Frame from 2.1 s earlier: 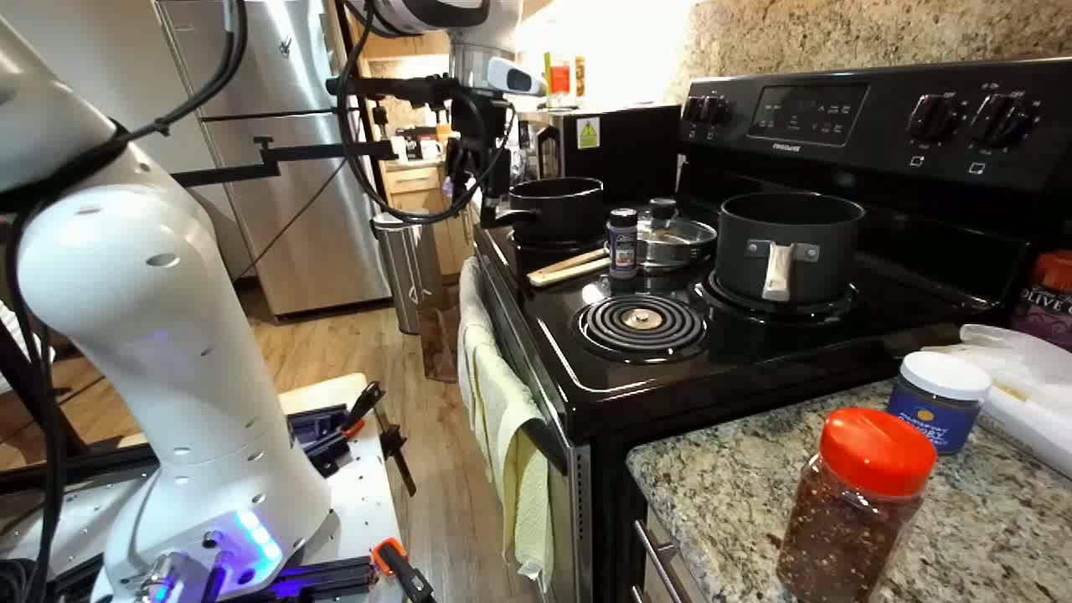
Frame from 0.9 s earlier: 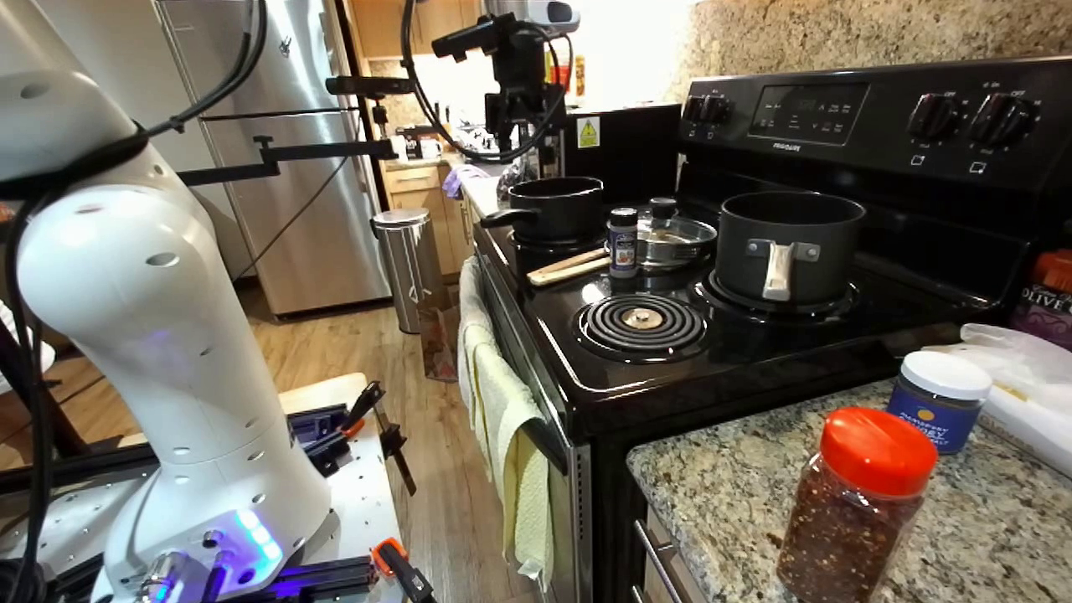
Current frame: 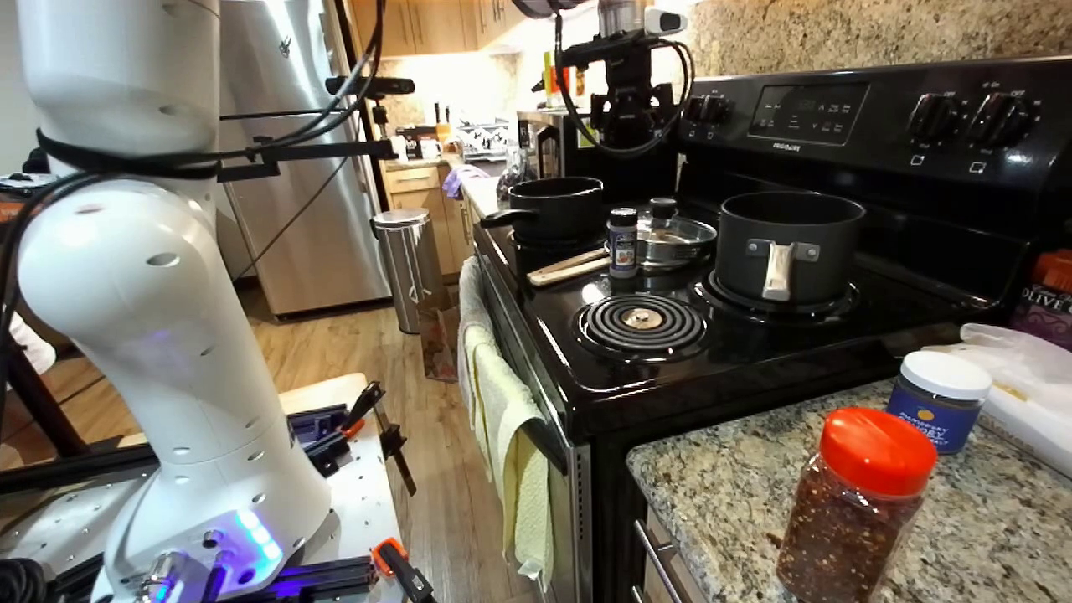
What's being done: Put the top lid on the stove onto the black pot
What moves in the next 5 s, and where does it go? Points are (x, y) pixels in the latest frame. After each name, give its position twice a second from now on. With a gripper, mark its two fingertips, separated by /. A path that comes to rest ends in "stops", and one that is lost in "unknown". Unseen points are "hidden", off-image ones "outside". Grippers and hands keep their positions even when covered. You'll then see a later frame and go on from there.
gripper: (653, 154)/(612, 155) (680, 177)/(639, 176) (681, 181)/(641, 180) (682, 179)/(642, 177) (681, 180)/(641, 178) (678, 204)/(639, 200) (666, 226)/(628, 219) (663, 225)/(625, 219) (665, 219)/(626, 214) stops

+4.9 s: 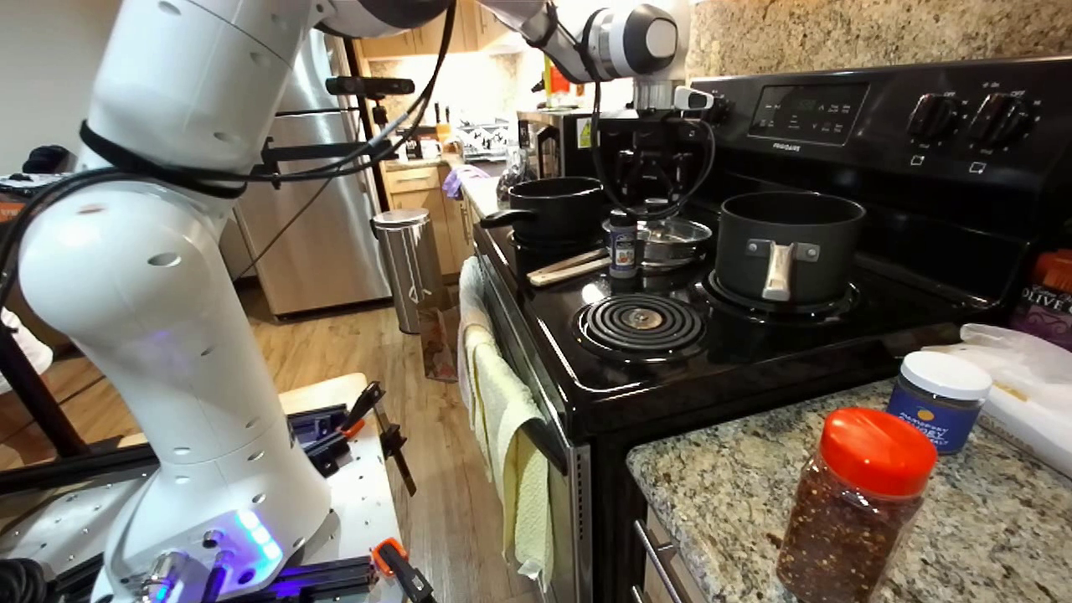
glass lid with black knob: (657, 230) (657, 226) (657, 221) (638, 205) (606, 181) (574, 157) (545, 156) (534, 159) stops
gripper: (670, 213)/(632, 208) (665, 221)/(642, 217) (666, 220)/(643, 216) (664, 193)/(640, 190) (645, 146)/(621, 146) (595, 136)/(571, 137) (556, 147)/(532, 147) (548, 153)/(523, 152) stops

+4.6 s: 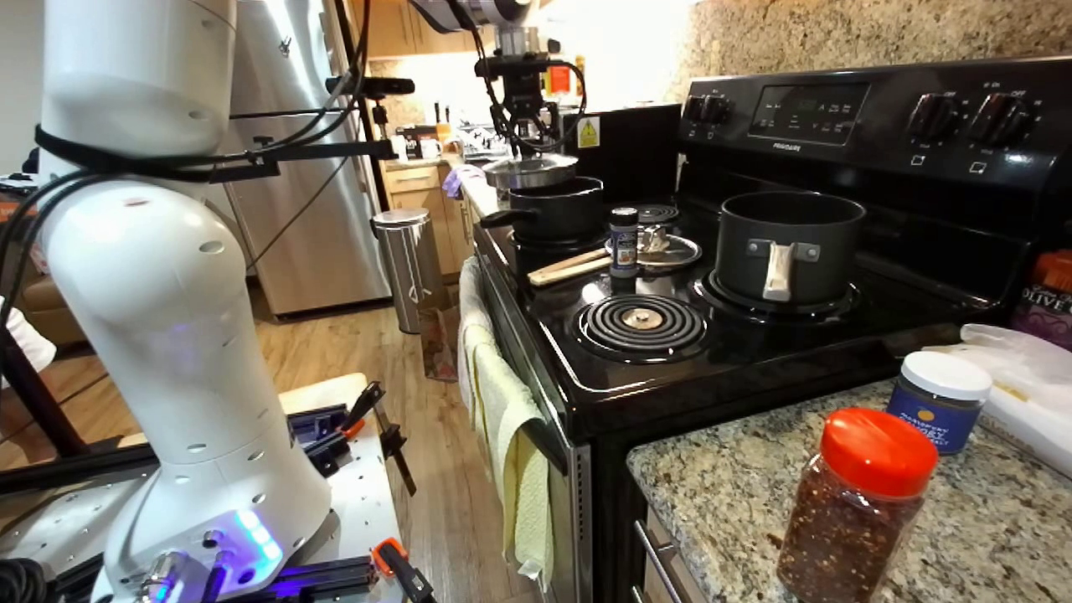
glass lid with black knob: (531, 166) (538, 165) (545, 164) (551, 165) (556, 167) (558, 171) (557, 175) stops
gripper: (540, 155)/(517, 156) (549, 151)/(525, 155) (555, 152)/(532, 156) (564, 156)/(541, 160) (567, 154)/(544, 159) (569, 161)/(545, 165) (567, 162)/(544, 165) (563, 172)/(539, 174) stops

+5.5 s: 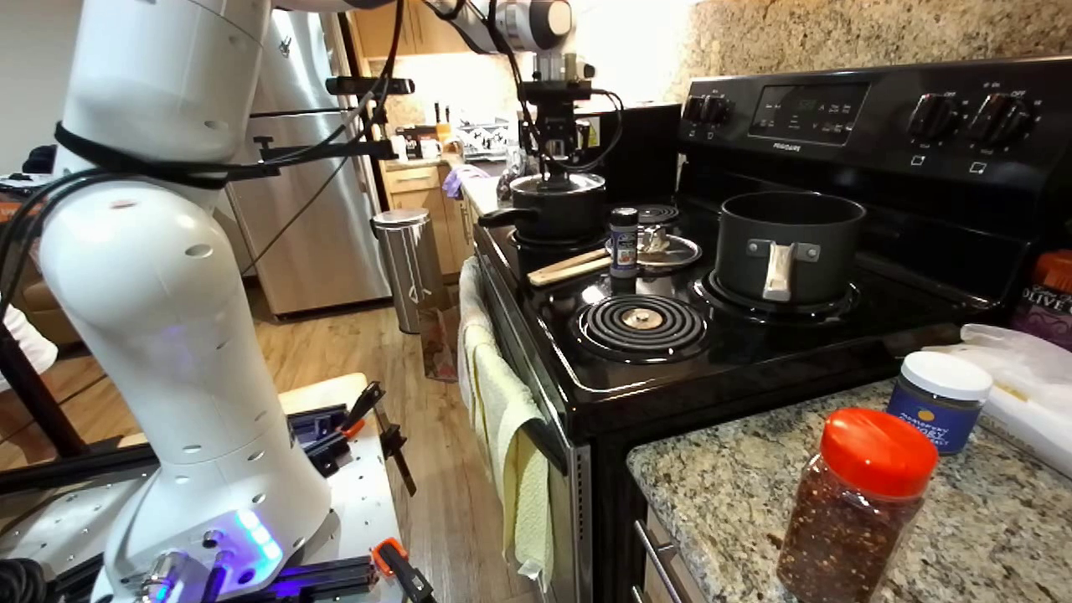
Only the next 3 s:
gripper: (568, 175)/(544, 175) (576, 171)/(538, 172) (586, 151)/(546, 156) (591, 121)/(551, 130) (593, 111)/(552, 122) (585, 104)/(543, 115) (569, 103)/(527, 109)

